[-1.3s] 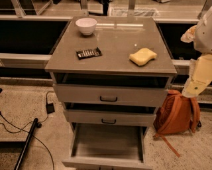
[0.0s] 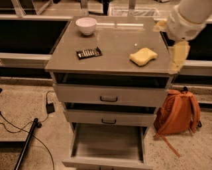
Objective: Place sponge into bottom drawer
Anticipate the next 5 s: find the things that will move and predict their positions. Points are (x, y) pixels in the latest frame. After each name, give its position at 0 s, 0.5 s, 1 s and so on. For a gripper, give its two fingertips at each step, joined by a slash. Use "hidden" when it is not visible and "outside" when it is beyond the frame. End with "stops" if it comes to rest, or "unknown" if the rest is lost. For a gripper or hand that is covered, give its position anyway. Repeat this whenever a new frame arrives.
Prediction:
yellow sponge: (143, 56) (143, 56) (143, 56) (142, 57) (140, 56) (140, 58) (145, 69) (147, 77) (139, 91) (127, 112) (122, 124)
robot gripper: (172, 73)/(153, 30) (159, 68)/(139, 35) (152, 68)/(133, 40) (144, 66)/(133, 51) (138, 64)/(132, 53) (136, 66)/(131, 55) (138, 75)/(134, 64) (138, 83)/(135, 71) (132, 97)/(130, 84) (123, 117)/(123, 104) (119, 128)/(120, 115)

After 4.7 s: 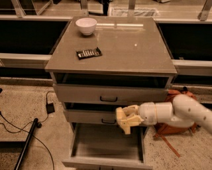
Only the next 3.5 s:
yellow sponge: (123, 120) (121, 126) (120, 132) (117, 140) (114, 150) (113, 154) (110, 151) (107, 149)
robot gripper: (120, 124)/(120, 111) (119, 130)/(119, 118) (118, 137)/(118, 125) (115, 145)/(115, 133) (112, 154)/(113, 143) (111, 157)/(114, 146) (110, 154)/(118, 140) (110, 152)/(121, 136)

